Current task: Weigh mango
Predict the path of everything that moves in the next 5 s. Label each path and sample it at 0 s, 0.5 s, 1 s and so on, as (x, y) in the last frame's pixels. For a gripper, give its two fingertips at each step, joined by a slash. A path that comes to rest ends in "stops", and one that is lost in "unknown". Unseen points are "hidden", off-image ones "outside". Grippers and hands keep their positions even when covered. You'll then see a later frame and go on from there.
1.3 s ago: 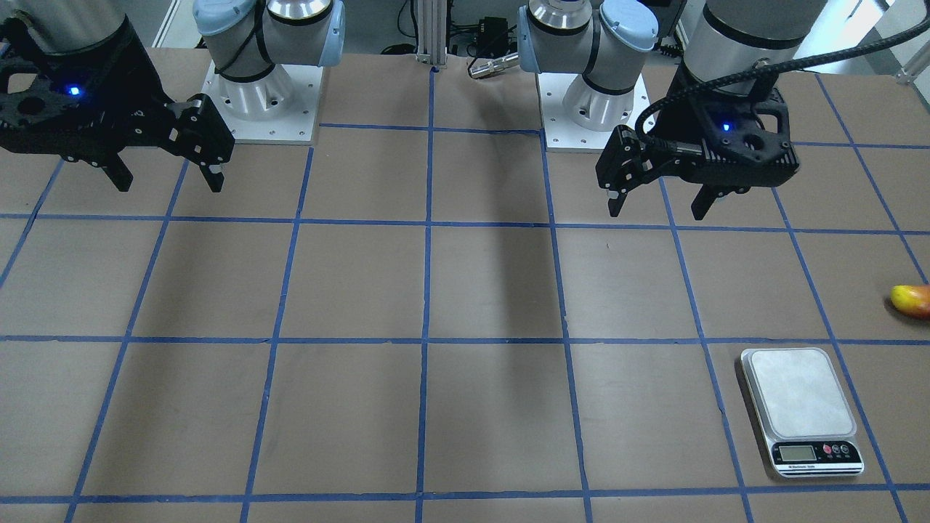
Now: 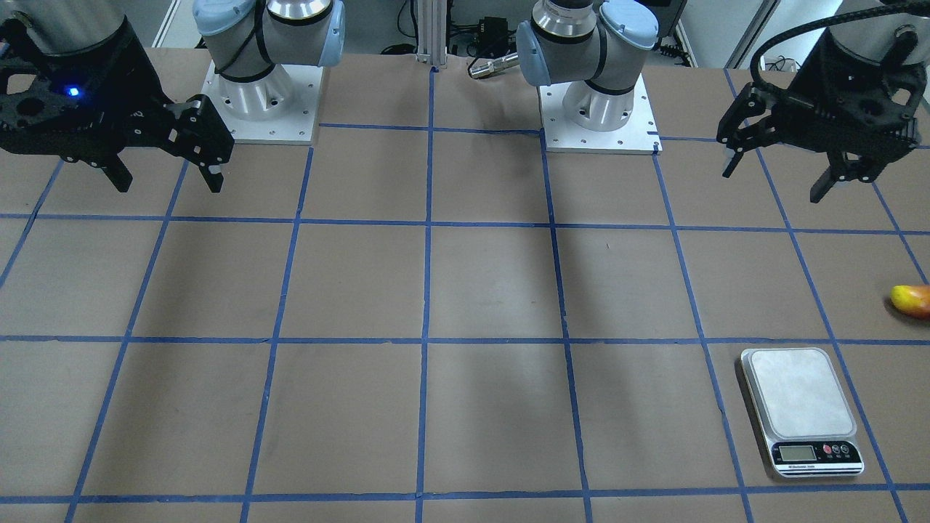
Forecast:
robot's left gripper: (810, 196)/(731, 173) (920, 187)/(849, 148) outside/(928, 169) outside outside outside outside outside/(920, 286) (929, 330)/(908, 292) (925, 325)/(911, 298) outside

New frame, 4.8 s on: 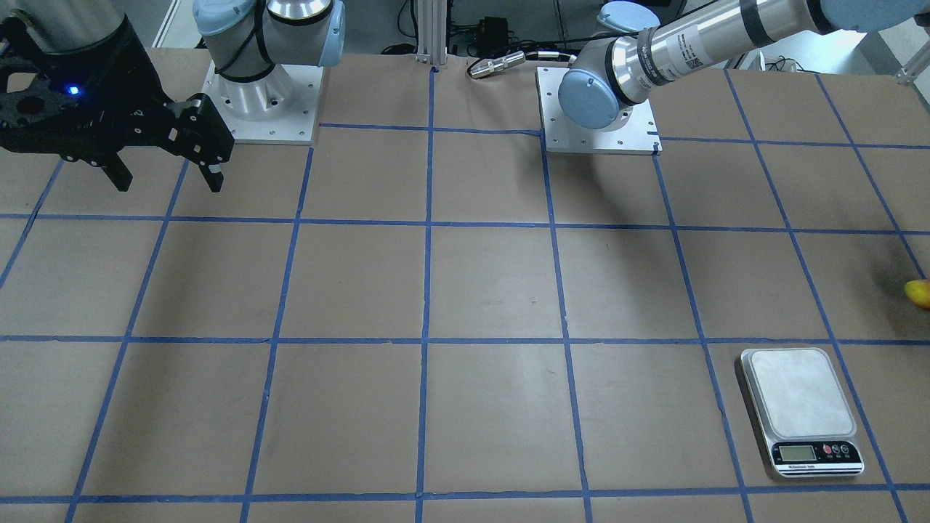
red-yellow mango: (929, 295) (927, 324) (906, 352) (846, 378) (828, 385) (820, 390) stops
robot's left gripper: outside/(924, 294) outside (912, 386)/(895, 352) (842, 406)/(827, 370) (822, 412)/(808, 377) (816, 418)/(800, 381) (834, 421)/(810, 369) (889, 371)/(859, 316) (897, 264)/(859, 208) (870, 192)/(820, 140) (780, 187)/(717, 144)

